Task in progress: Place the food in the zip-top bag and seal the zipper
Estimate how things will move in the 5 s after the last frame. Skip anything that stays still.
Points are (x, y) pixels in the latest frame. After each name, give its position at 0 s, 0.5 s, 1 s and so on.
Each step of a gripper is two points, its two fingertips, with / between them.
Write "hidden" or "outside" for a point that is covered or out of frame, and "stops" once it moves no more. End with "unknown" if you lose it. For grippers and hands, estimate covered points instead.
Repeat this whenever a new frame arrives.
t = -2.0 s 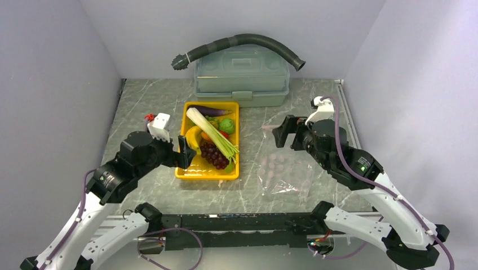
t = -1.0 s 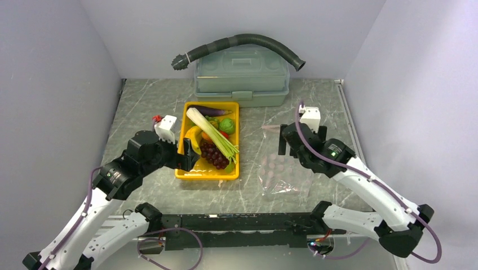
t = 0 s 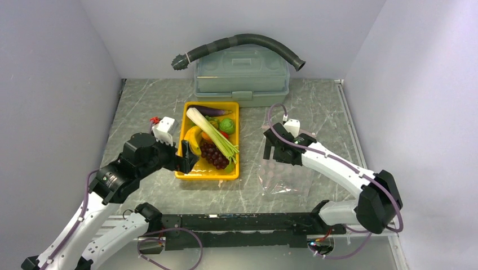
clear zip-top bag: (287, 163) (287, 163) (287, 163) (288, 163) (289, 162) (289, 161) (284, 157) (276, 157) (265, 160) (256, 162) (247, 163)
robot's left gripper: (178, 150)/(198, 157) (177, 150)/(198, 157) (177, 150)/(198, 157) (178, 150)/(198, 157) (177, 150)/(198, 157) (177, 150)/(198, 157) (178, 150)/(199, 157) (191, 147)/(211, 150) (203, 144)/(220, 144) (207, 145)/(223, 142) (210, 147)/(225, 142)
robot's right gripper: (271, 155)/(293, 159) (267, 143)/(287, 149) (265, 142)/(284, 148) (271, 145)/(280, 149) (276, 152)/(277, 152) (279, 142)/(279, 142) (275, 143)/(276, 143) (270, 148)/(271, 148) (264, 157)/(265, 157) (259, 164)/(259, 163) (251, 169)/(251, 169)

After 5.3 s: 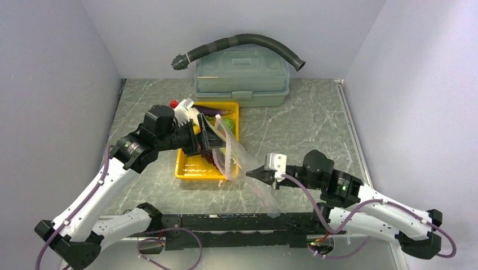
clear zip-top bag: (243, 164) (236, 162) (233, 161) (228, 160) (221, 159) (214, 158) (193, 143) (163, 126) (145, 131) (143, 141) (146, 145)
robot's left gripper: (211, 150)/(225, 144) (208, 153)/(218, 150) (208, 158)/(214, 156) (210, 158)/(210, 158) (206, 159)/(206, 159) (194, 161)/(194, 161) (176, 137)/(176, 137) (148, 128)/(148, 128) (133, 131)/(133, 131) (136, 139)/(136, 139) (139, 145)/(139, 145)
robot's right gripper: (246, 173)/(246, 173) (239, 175)/(239, 174) (236, 176)/(236, 175) (235, 176)/(235, 174) (236, 179)/(241, 164) (233, 165)/(245, 148) (240, 149)/(257, 137) (242, 139)/(260, 132) (232, 146)/(248, 140) (237, 137)/(250, 135) (235, 135)/(245, 134)

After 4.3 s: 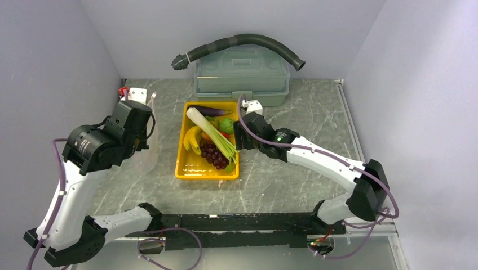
clear zip-top bag: (142, 139) (145, 143) (147, 147) (148, 149) stops
yellow tray: (208, 141) (208, 141) (209, 141) (213, 142) (232, 145) (247, 149) stops
celery stalk: (213, 134) (213, 134) (213, 134) (217, 135) (235, 139) (250, 142) stops
yellow bananas: (193, 139) (193, 139) (193, 140) (196, 140) (215, 145) (229, 149) stops
dark red grapes: (214, 155) (214, 155) (214, 155) (218, 156) (238, 160) (253, 165) stops
purple eggplant: (209, 111) (209, 111) (209, 111) (211, 111) (229, 115) (241, 119) stops
round green fruit: (227, 125) (227, 125) (227, 125) (229, 126) (248, 130) (261, 134) stops
red-orange mango: (215, 136) (215, 136) (215, 137) (219, 137) (236, 141) (250, 145) stops
robot's left gripper: (137, 137)/(137, 137) (137, 143)/(137, 143) (138, 147)/(138, 147) (136, 149)/(136, 149) (138, 152)/(138, 152) (141, 150)/(141, 150) stops
robot's right gripper: (237, 140)/(251, 137) (236, 136)/(248, 135) (235, 135)/(243, 135) (239, 135)/(242, 135) (260, 140)/(262, 140) (272, 144)/(276, 143) (267, 129)/(276, 128) (237, 140)/(247, 137) (216, 160)/(228, 156) (211, 167)/(223, 164) (213, 169)/(221, 167)

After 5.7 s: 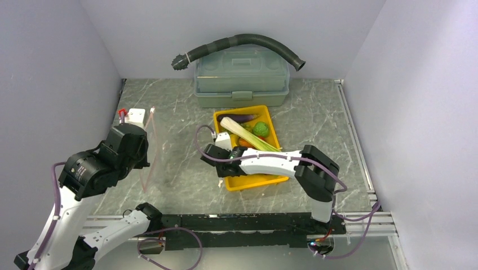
clear zip-top bag: (149, 151) (155, 151) (160, 150) (165, 150) (166, 152) (167, 153) (168, 153) (168, 152) (173, 152) (179, 151) (181, 150)
yellow tray: (251, 148) (258, 149) (267, 151) (271, 151) stops
celery stalk: (252, 139) (261, 139) (270, 142) (273, 143) stops
yellow bananas: (235, 151) (244, 154) (252, 153) stops
dark red grapes: (260, 162) (270, 163) (277, 165) stops
purple eggplant: (238, 119) (243, 120) (253, 121) (258, 122) stops
round green fruit: (261, 130) (268, 129) (277, 132) (282, 134) stops
red-orange mango: (252, 143) (261, 145) (269, 146) (273, 147) hidden hidden hidden hidden hidden hidden hidden
robot's left gripper: (143, 153)/(143, 153) (148, 152)/(148, 152) (153, 152)/(153, 152) (158, 152)/(158, 152) (166, 150)/(166, 150) (171, 151)/(171, 151) (173, 151)/(173, 151) (174, 148)/(174, 148) (166, 140)/(166, 140) (162, 136)/(162, 136) (163, 135)/(163, 135)
robot's right gripper: (223, 170)/(227, 169) (238, 173)/(241, 173) (247, 173)/(250, 173) (237, 168)/(248, 167) (226, 157)/(239, 155) (200, 145)/(216, 142) (184, 142)/(200, 139) (186, 147)/(194, 146) (198, 144)/(198, 144) (211, 141)/(212, 141) (212, 142)/(213, 142)

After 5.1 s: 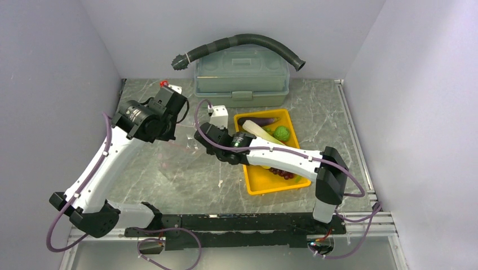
celery stalk: (273, 143) (273, 143) (273, 143) (273, 143) (273, 143) (273, 143) (273, 143) (274, 143) (275, 142) (273, 139) (258, 147)
robot's left gripper: (163, 134)/(163, 134) (167, 134)/(167, 134) (169, 131)/(169, 131) (172, 133)/(172, 133) (174, 133)/(174, 133) (173, 136)/(173, 136) (175, 139)/(175, 139) stops
robot's right gripper: (211, 142)/(214, 142) (209, 139)/(222, 137) (223, 139)/(239, 134) (255, 136)/(270, 129) (275, 142)/(291, 135) (273, 151)/(289, 145) (272, 152)/(288, 145) (274, 151)/(289, 145) (282, 149)/(284, 148) (281, 142)/(283, 141) (267, 148)/(269, 146)

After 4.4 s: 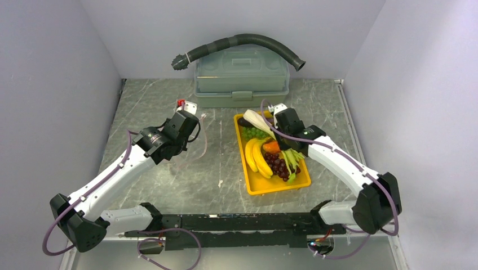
clear zip-top bag: (179, 144) (178, 144) (177, 144) (176, 144) (174, 144) (174, 144) (173, 145) (162, 141) (166, 144) (170, 147) (171, 147)
celery stalk: (274, 138) (260, 146) (245, 154) (232, 158) (222, 157) (220, 158) (216, 159) (199, 164) (200, 165) (204, 166) (207, 166)
robot's left gripper: (176, 139)/(176, 139) (176, 139)/(176, 139) (176, 139)/(176, 139) (178, 137)/(178, 137) (180, 137)/(180, 137) (181, 138)/(181, 138) (182, 138)/(182, 138) (183, 139)/(183, 139) (183, 139)/(183, 139) (185, 140)/(185, 140) (186, 142)/(186, 142)
robot's right gripper: (281, 143)/(283, 142) (269, 147)/(271, 145) (255, 158)/(258, 156) (239, 160)/(241, 159) (228, 163)/(230, 161) (224, 162)/(226, 161) (214, 161)/(220, 158) (202, 161)/(212, 155) (210, 162)/(225, 154) (221, 167)/(238, 154) (217, 166)/(232, 153)

